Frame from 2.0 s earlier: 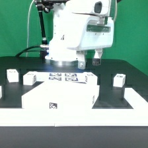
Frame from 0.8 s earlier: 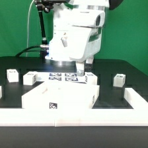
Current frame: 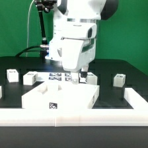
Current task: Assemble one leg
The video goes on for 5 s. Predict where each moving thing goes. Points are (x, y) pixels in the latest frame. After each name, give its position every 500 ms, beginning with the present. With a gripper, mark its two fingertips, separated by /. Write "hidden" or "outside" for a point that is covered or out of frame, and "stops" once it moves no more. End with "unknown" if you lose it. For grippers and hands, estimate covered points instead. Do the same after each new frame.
white square tabletop: (63, 96) (63, 96) (62, 95) (62, 95) (66, 96) (75, 97) (83, 99) (102, 101) stops
gripper: (77, 83)/(83, 77) (77, 95)/(83, 88) (78, 93)/(81, 90) (79, 92)/(80, 91) (80, 91)/(80, 90) (81, 91)/(80, 91) (86, 92)/(86, 92) (105, 94)/(105, 93) (106, 95)/(104, 91) (107, 98)/(103, 89) (108, 74)/(106, 69)

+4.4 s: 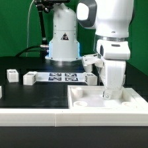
gripper: (107, 98)/(103, 89) (108, 79)/(105, 73) (106, 71)/(108, 67) (102, 72)/(113, 69) (102, 72)/(121, 71) (108, 72)/(129, 71) (109, 72)/(130, 71) (104, 72)/(124, 72) (107, 71)/(128, 72) (106, 72)/(126, 75) (108, 76)/(128, 78)

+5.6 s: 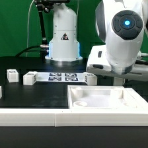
white table leg with tags: (120, 80) (117, 75) (114, 71) (113, 67) (114, 64) (114, 64) (114, 64) (117, 62) (120, 62) (122, 65) (125, 67)
gripper: (107, 79)/(126, 81) (112, 79)/(121, 81) (112, 79)/(120, 80) (109, 59)/(118, 59) (109, 65)/(118, 64) (106, 59)/(116, 59) (109, 61)/(119, 60) (114, 52)/(125, 51) (112, 58)/(122, 57) (112, 58)/(123, 57) (118, 61)/(130, 60)

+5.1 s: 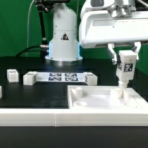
white table leg with tags: (126, 68) (131, 79) (131, 84) (131, 86) (130, 88) (130, 90) stops
gripper: (120, 63)/(132, 62) (125, 74)/(137, 73) (124, 79)/(136, 78) (125, 84)/(137, 83) (125, 84)/(137, 84) (118, 86)/(144, 84) (116, 84)/(143, 82) (118, 82)/(145, 79) (116, 83)/(144, 79) (121, 83)/(137, 80) (123, 83)/(136, 81)

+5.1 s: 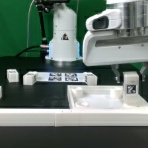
gripper: (124, 82)/(137, 81) (126, 81)/(139, 83) (129, 80)/(139, 84) (119, 80)/(144, 85) (116, 82)/(146, 84) (117, 84)/(146, 82) (121, 83)/(141, 82) (124, 84)/(138, 83) (125, 84)/(138, 85) (126, 83)/(135, 86) (126, 82)/(134, 86)

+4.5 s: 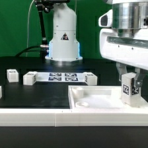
gripper: (126, 83)/(135, 86) (126, 82)/(134, 86) (119, 82)/(145, 87) (119, 84)/outside (118, 85)/(147, 84) (125, 85)/(138, 84) (126, 86)/(139, 85) (125, 85)/(139, 86) (125, 84)/(134, 87) (124, 83)/(136, 89) (120, 83)/(145, 89)

